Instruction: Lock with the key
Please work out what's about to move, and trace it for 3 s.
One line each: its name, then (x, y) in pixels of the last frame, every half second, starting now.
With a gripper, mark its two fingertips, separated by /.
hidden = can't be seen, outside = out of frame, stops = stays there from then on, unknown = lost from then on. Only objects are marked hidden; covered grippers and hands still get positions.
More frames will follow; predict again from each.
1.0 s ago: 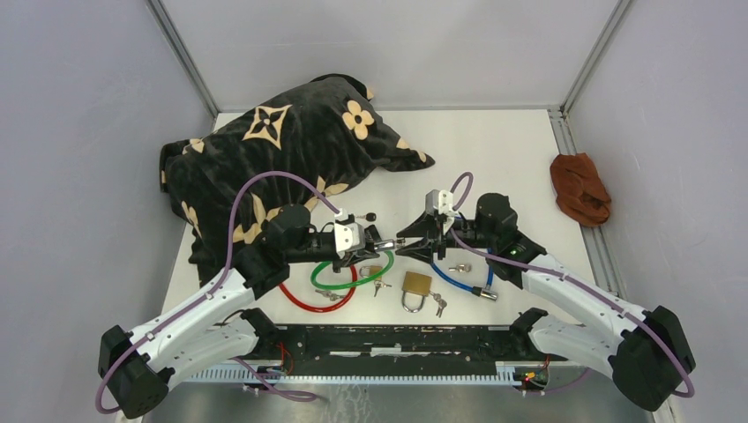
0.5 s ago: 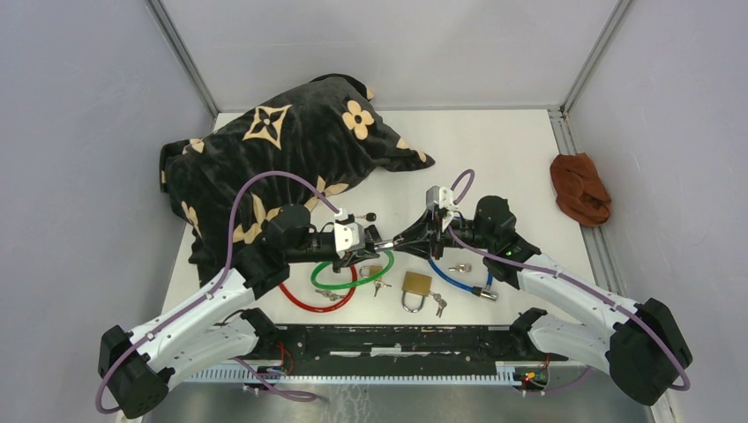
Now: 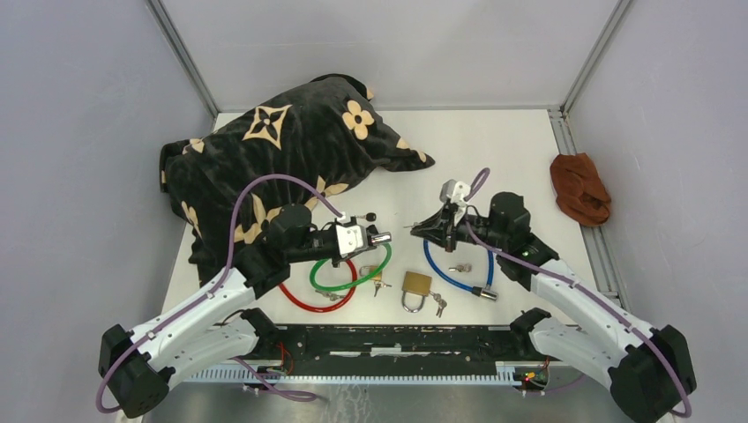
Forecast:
green cable lock: (351, 264) (350, 226) (379, 209) stops
small silver keys: (414, 228) (435, 222) (464, 203) (455, 205) (432, 215) hidden (394, 215)
robot's left gripper: (374, 239)/(375, 244) (370, 221)/(371, 226) (405, 192)/(405, 196) (419, 202)/(416, 212) (414, 213)/(405, 244) (389, 208)/(400, 243) (314, 199)/(344, 214)
robot's right gripper: (412, 229)/(412, 229) (436, 225)/(436, 225) (466, 203)/(466, 203) (458, 208)/(458, 208) (425, 219)/(425, 219) (398, 212)/(401, 210) (418, 203)/(441, 186)

